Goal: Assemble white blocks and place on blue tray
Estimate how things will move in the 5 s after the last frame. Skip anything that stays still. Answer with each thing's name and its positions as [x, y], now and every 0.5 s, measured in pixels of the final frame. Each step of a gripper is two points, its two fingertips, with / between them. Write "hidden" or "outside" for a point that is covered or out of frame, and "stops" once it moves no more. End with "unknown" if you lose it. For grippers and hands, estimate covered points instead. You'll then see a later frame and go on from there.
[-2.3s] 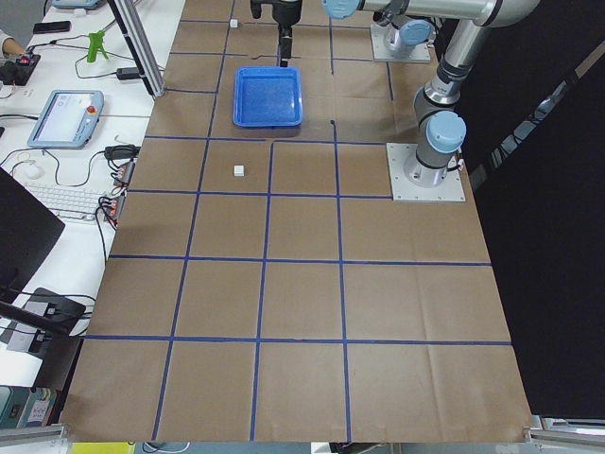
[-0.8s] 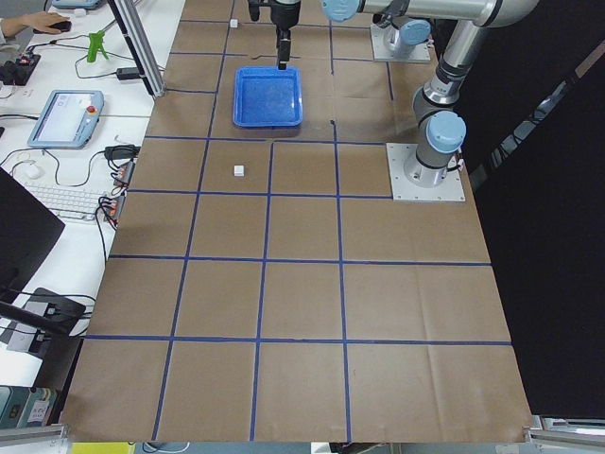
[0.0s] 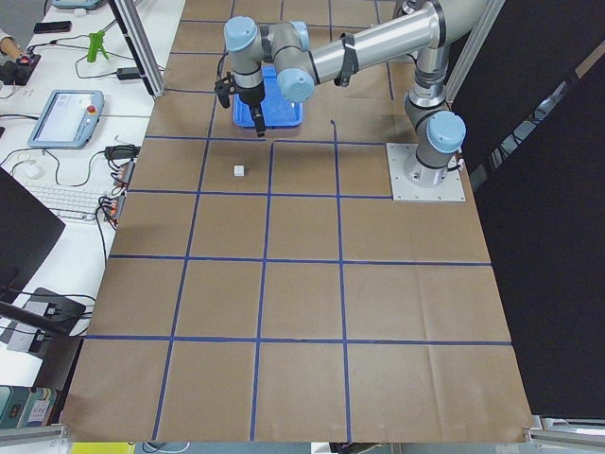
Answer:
white block: [239, 170] [239, 170] [239, 170] [239, 170] [238, 170] [238, 170] [243, 143] [252, 102] [265, 96] [270, 96] [271, 99]
robot's left gripper: [261, 136]/[255, 117] [236, 170]/[233, 150] [235, 185]/[232, 165] [238, 185]/[238, 165] [241, 184]/[242, 167] [238, 178]/[239, 171] [235, 152]/[240, 146] [250, 108]/[258, 106] [265, 97]/[274, 96] [269, 103]/[277, 102] [265, 103]/[279, 102]
robot's right gripper: outside outside outside outside outside [244, 12]/[226, 10] [247, 21]/[229, 20] [247, 24]/[231, 24] [242, 25]/[235, 24] [239, 15]/[232, 14] outside

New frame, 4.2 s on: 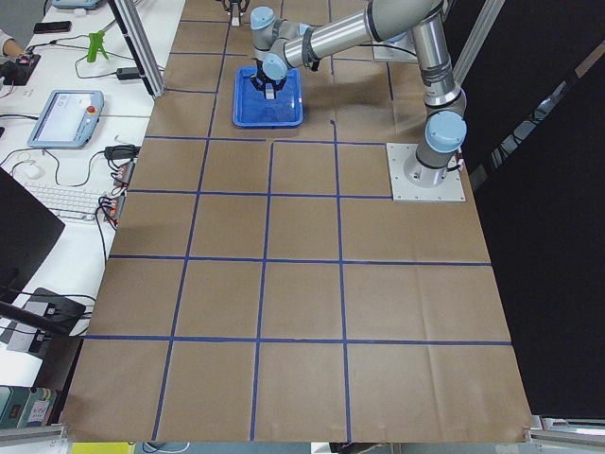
white block: [235, 21] hidden hidden hidden hidden hidden hidden [268, 86] [269, 88] [272, 92] [274, 96]
robot's left gripper: [267, 98]/[275, 98] [269, 105]/[277, 104] [262, 99]/[280, 98] [261, 74]/[285, 72] [265, 61]/[289, 54] [270, 71]/[287, 57] [282, 79]/[287, 61] [287, 79]/[287, 60] stops
robot's right gripper: [241, 23]/[234, 23] [239, 7]/[232, 6] outside [265, 1]/[257, 2] [271, 18]/[262, 18] [269, 43]/[261, 43] [270, 72]/[262, 71] [272, 87]/[264, 86] [276, 93]/[268, 92] [278, 95]/[269, 94] [280, 99]/[272, 98]

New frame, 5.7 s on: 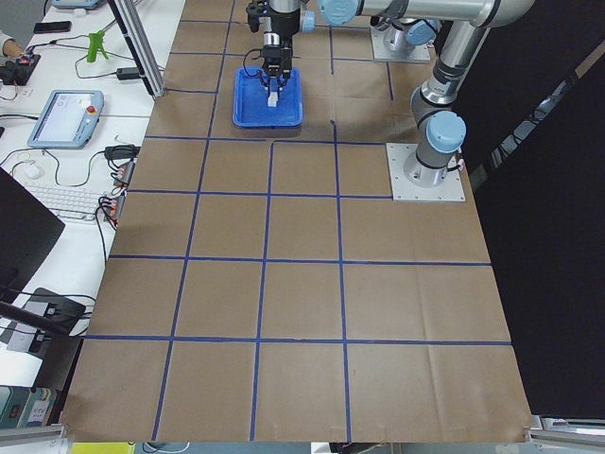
robot's right gripper: [279, 99]/[271, 99] [279, 99]/[271, 99] [279, 99]/[271, 99] [278, 99]/[270, 98] [278, 99]/[270, 99] [278, 99]/[269, 98] [280, 96]/[264, 95] [273, 84]/[252, 80] [273, 60]/[256, 56] [273, 28]/[264, 20] [279, 3]/outside

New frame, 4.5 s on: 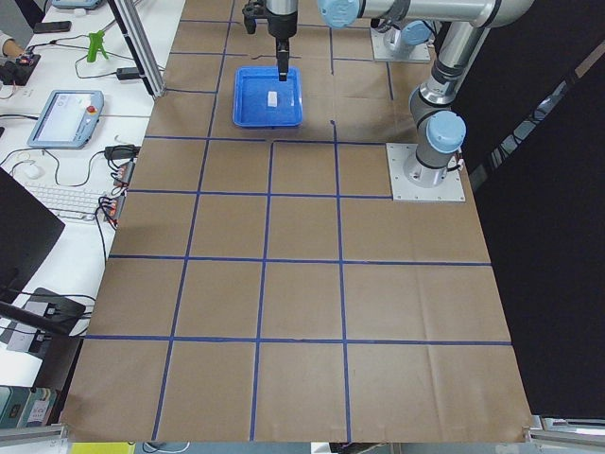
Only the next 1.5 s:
robot's right gripper: [273, 28]/[264, 20] [279, 3]/outside outside outside

